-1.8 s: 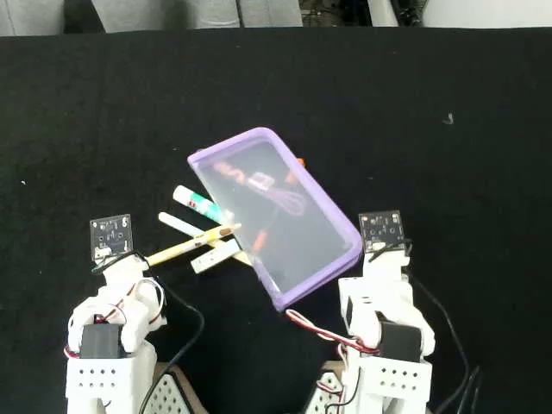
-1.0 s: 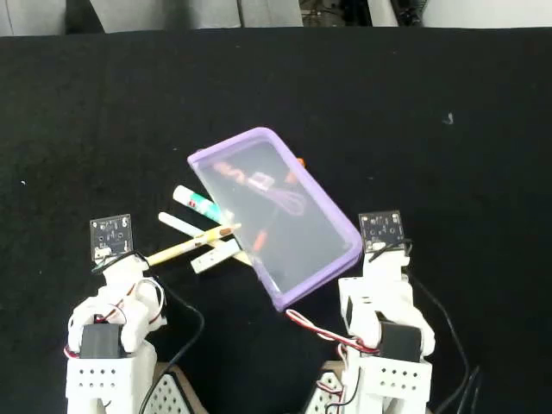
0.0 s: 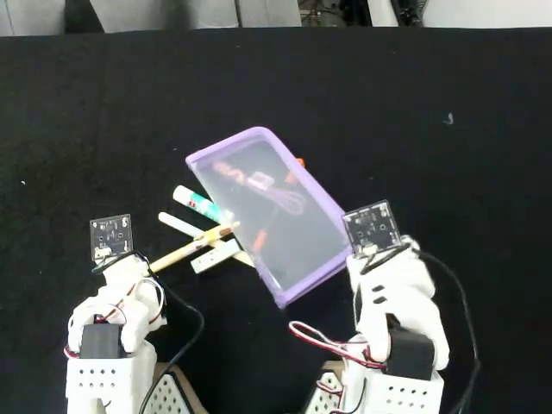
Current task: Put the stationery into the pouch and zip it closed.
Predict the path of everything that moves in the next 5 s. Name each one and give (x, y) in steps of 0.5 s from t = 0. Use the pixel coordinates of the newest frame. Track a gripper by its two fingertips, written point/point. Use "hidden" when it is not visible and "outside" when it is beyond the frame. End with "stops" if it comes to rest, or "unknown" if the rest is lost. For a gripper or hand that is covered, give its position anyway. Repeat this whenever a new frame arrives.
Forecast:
purple mesh zipper pouch: (275, 216) (275, 216) (275, 216) (292, 214) (309, 212) (367, 206) stops
right gripper: (359, 250)/(371, 247) (305, 215)/(318, 209) (252, 179)/(266, 171) (254, 182)/(267, 174) (257, 185)/(269, 177) (319, 160)/(335, 150) (257, 185)/(285, 168) (257, 190)/(285, 171) (257, 194)/(285, 175) (259, 195)/(281, 179) (258, 187)/(270, 179)

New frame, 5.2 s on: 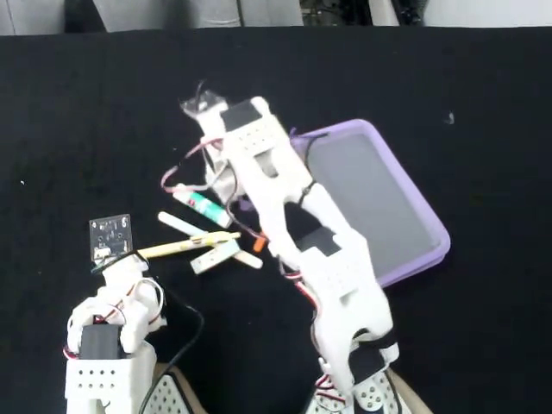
purple mesh zipper pouch: (367, 205) (355, 206) (349, 181) (301, 170) (292, 180) (285, 191) (277, 187) (266, 177) (272, 174) (282, 173) (271, 176)
left gripper: (128, 289)/(138, 291) (128, 289)/(138, 291) (128, 289)/(138, 291) (142, 290)/(153, 293) (179, 294)/(197, 311) (206, 277)/(240, 307) (214, 215)/(258, 235) (201, 164)/(242, 173) (181, 154)/(222, 154) (193, 150)/(241, 146) (212, 157)/(263, 154)
right gripper: (248, 179)/(260, 171) (223, 108)/(236, 101) (228, 26)/(250, 14) (231, 15)/(255, 7) (238, 34)/(267, 22) (244, 51)/(273, 38) (233, 46)/(261, 33) (218, 38)/(243, 26) stops

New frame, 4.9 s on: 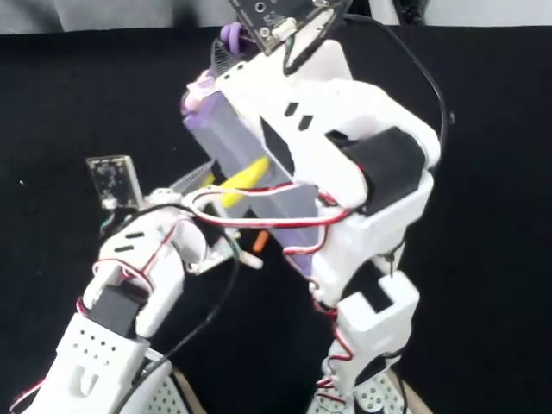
purple mesh zipper pouch: (269, 178) (279, 169) (282, 169) (270, 179) (267, 178) (249, 171) (225, 163) (213, 159) (207, 157) (186, 148) (143, 138)
left gripper: (216, 160)/(267, 158) (200, 146)/(247, 137) (210, 137)/(256, 134) (224, 141)/(261, 140) (242, 133)/(263, 137) (231, 134)/(246, 138) (213, 137)/(226, 140) (206, 144)/(218, 147) (199, 142)/(211, 144) (177, 136)/(189, 139) (128, 129)/(140, 130)
right gripper: (216, 37)/(241, 25) (221, 33)/(246, 22) (223, 31)/(248, 20) (221, 32)/(247, 21) (221, 32)/(246, 22) (247, 20)/(270, 14) (280, 6)/(300, 4) outside outside outside (292, 10)/(304, 0)

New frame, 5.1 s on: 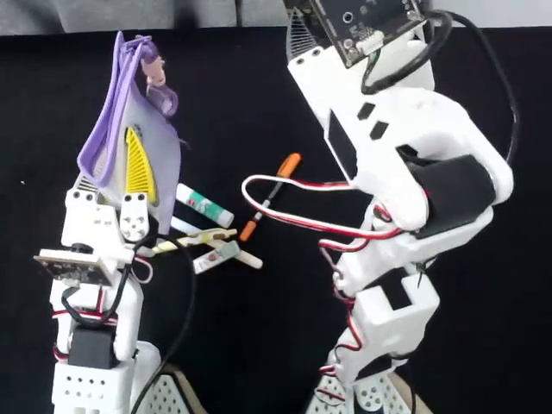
purple mesh zipper pouch: (133, 136) (127, 129) (124, 126) (99, 129) (72, 130) (64, 133) (63, 131) (63, 129) (69, 128) (78, 131) (112, 142)
left gripper: (117, 128)/(129, 128) (109, 122)/(121, 121) (111, 120)/(122, 119) (77, 122)/(88, 121) (17, 133)/(27, 129) (1, 136)/(5, 131) (7, 132)/(14, 128) (12, 129)/(21, 125) (16, 127)/(25, 123) (27, 127)/(37, 124) (103, 122)/(115, 123)
right gripper: (292, 10)/(304, 0) (299, 19)/(310, 4) (254, 52)/(280, 26) (221, 66)/(256, 36) (171, 84)/(220, 46) (139, 96)/(189, 63) (124, 125)/(163, 95) (115, 143)/(143, 118) (129, 116)/(147, 103) (155, 89)/(172, 76) (266, 59)/(281, 38)

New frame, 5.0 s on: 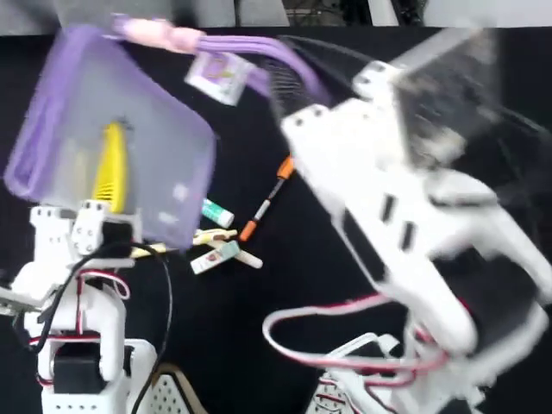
purple mesh zipper pouch: (112, 142) (166, 191) (163, 190) (158, 210) (357, 252) (395, 277) (389, 256) (385, 227) (381, 197) (380, 197) (366, 193)
left gripper: (103, 122)/(115, 123) (110, 148)/(159, 148) (87, 183)/(142, 186) (80, 198)/(138, 201) (175, 213)/(233, 251) (142, 176)/(204, 194) (151, 186)/(198, 205) (180, 211)/(207, 241) (209, 236)/(216, 276) (211, 246)/(224, 285) (212, 247)/(225, 273)
right gripper: (266, 59)/(281, 38) (352, 62)/(366, 45) (468, 41)/(488, 33) (502, 51)/(519, 48) (507, 54)/(522, 53) (522, 36)/(539, 31) (504, 22)/(521, 18) (476, 11)/(492, 9) (448, 0)/(464, 0) (445, 0)/(460, 0) (401, 0)/(416, 0)

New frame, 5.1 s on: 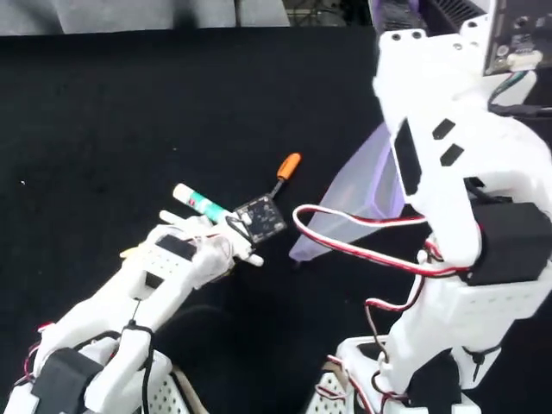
purple mesh zipper pouch: (362, 191) (347, 195) (336, 198) (313, 199) (245, 211) (228, 195) (241, 173) (247, 177) (246, 179) stops
white eraser with green sleeve: hidden hidden (188, 165) (130, 152) (110, 151) (88, 154) (154, 166) (149, 152) hidden hidden hidden
left gripper: (212, 247)/(224, 269) (207, 226)/(221, 240) (180, 154)/(209, 158) (116, 147)/(149, 139) (95, 148)/(124, 137) (69, 151)/(91, 135) (141, 160)/(167, 153) (131, 147)/(159, 135) (155, 154)/(183, 148) (179, 161)/(207, 160) (198, 166)/(227, 170)
right gripper: (390, 0)/(405, 0) (337, 4)/(351, 2) (268, 20)/(283, 11) (230, 26)/(246, 16) (209, 37)/(227, 24) (235, 33)/(255, 17) (250, 7)/(269, 0) (260, 10)/(281, 0) (267, 8)/(287, 0) (273, 5)/(293, 0) (279, 3)/(298, 0)

